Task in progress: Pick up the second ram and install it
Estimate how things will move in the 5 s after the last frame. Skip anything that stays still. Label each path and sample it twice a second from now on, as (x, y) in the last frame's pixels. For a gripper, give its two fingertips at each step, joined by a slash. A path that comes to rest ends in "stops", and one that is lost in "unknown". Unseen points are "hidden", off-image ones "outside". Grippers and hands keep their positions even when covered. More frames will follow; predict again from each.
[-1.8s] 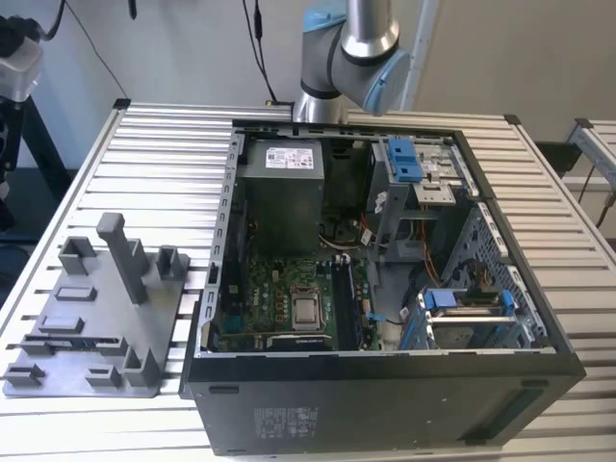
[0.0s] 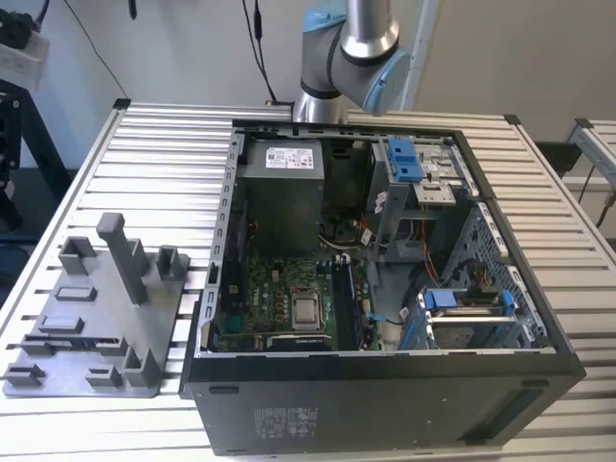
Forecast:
robot gripper: (18, 226)/(0, 232) (18, 226)/(0, 233) (20, 223)/(0, 234) (22, 220)/(0, 237) (25, 217)/(0, 240) (27, 213)/(0, 244) (30, 210)/(0, 247) (31, 215)/(0, 252) (33, 222)/(4, 258) (36, 228)/(10, 262) (38, 232)/(13, 266)

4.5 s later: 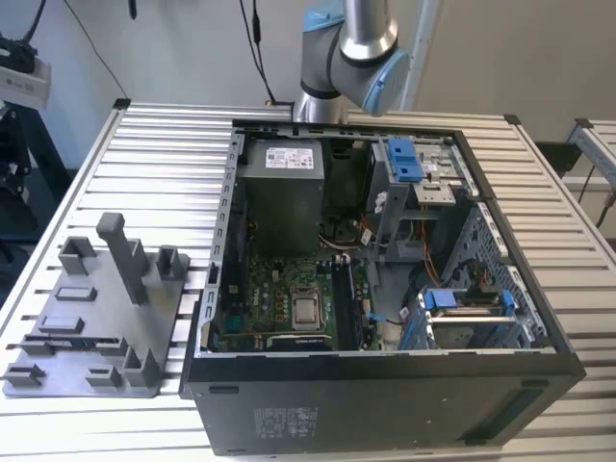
robot gripper: (36, 228)/(10, 262) (38, 232)/(13, 266) (40, 237)/(16, 271) (42, 241)/(19, 276) (44, 246)/(22, 280) (46, 251)/(25, 285) (49, 257)/(28, 291) (52, 263)/(31, 297) (54, 268)/(34, 302) (56, 273)/(37, 306) (59, 277)/(40, 311)

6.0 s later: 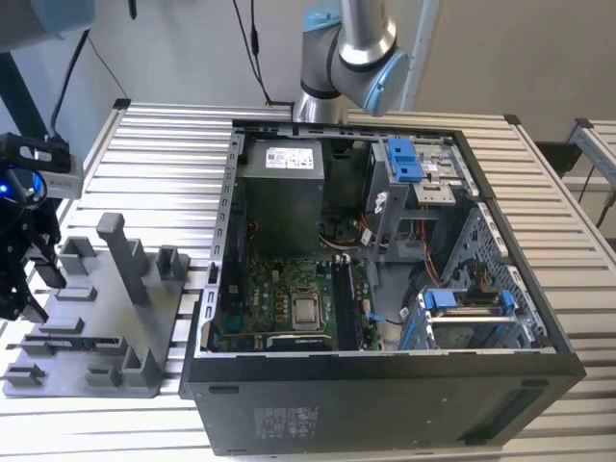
robot gripper: (64, 287)/(46, 320) (66, 292)/(49, 325) (68, 297)/(52, 330) (70, 302)/(54, 334) (72, 306)/(56, 338) (74, 311)/(59, 343) (76, 317)/(61, 349) (78, 323)/(63, 355) (80, 329)/(64, 361) stops

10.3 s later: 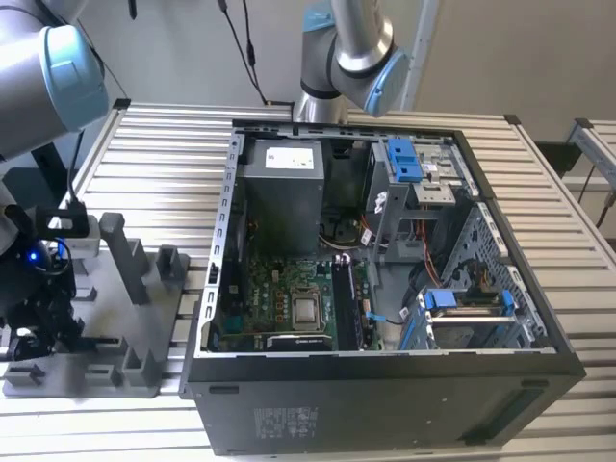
RAM stick: (72, 343) (72, 343) (72, 343) (73, 342) (73, 341) (73, 341) (73, 340) (71, 337) (70, 335) (69, 333) (67, 331)
robot gripper: (79, 337)/(74, 347) (78, 340)/(75, 345) (77, 341)/(75, 345) (77, 340)/(75, 344) (77, 339)/(75, 343) (77, 338)/(75, 342) (77, 337)/(75, 341) (75, 334)/(73, 338) (74, 332)/(72, 336) (72, 331)/(71, 334) (71, 328)/(69, 332)

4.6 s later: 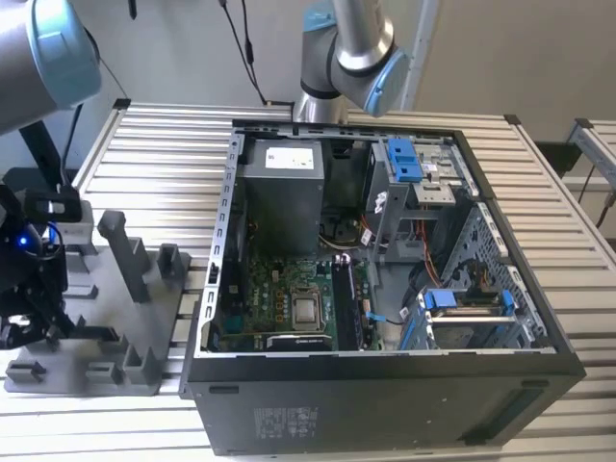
RAM stick: (68, 333) (67, 330) (65, 328) (64, 325) (63, 322) (60, 319) (58, 316) (56, 313) (54, 309) (51, 305) (49, 300)
robot gripper: (72, 330)/(70, 334) (70, 327)/(68, 331) (68, 324)/(67, 328) (67, 321)/(65, 325) (65, 319)/(64, 322) (63, 315)/(61, 319) (61, 313)/(59, 316) (59, 309)/(57, 313) (56, 305)/(54, 309) (54, 301)/(52, 305) (51, 297)/(49, 300)

